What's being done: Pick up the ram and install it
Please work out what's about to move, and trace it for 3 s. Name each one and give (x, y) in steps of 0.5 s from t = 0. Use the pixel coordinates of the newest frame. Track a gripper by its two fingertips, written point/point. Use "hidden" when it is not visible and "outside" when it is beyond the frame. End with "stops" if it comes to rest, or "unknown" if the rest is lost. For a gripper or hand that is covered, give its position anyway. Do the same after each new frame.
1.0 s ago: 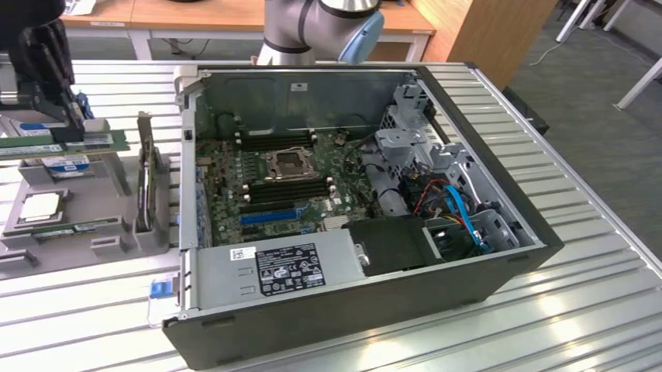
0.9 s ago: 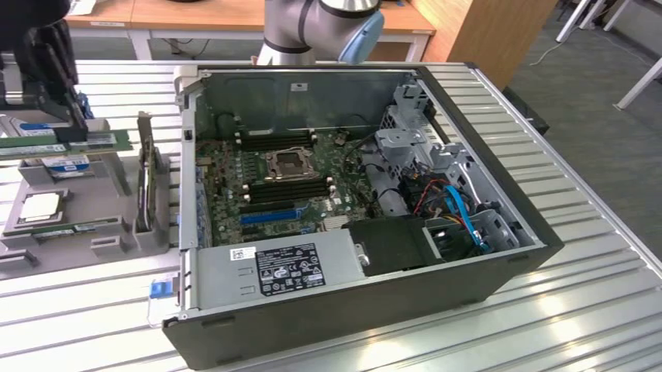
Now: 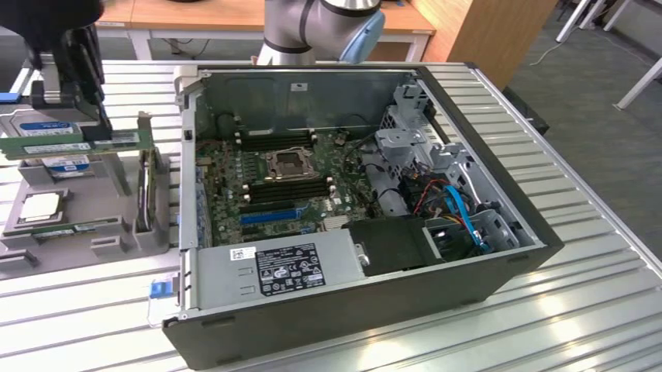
green RAM stick: (76, 145) (87, 144) (99, 143) (112, 142) (124, 141) (137, 140) (150, 139)
black robot gripper: (97, 139)/(99, 134) (110, 139)/(112, 134) (122, 138)/(124, 133) (134, 137)/(136, 132) (147, 137)/(148, 132) (160, 136)/(161, 131) (172, 135)/(173, 130)

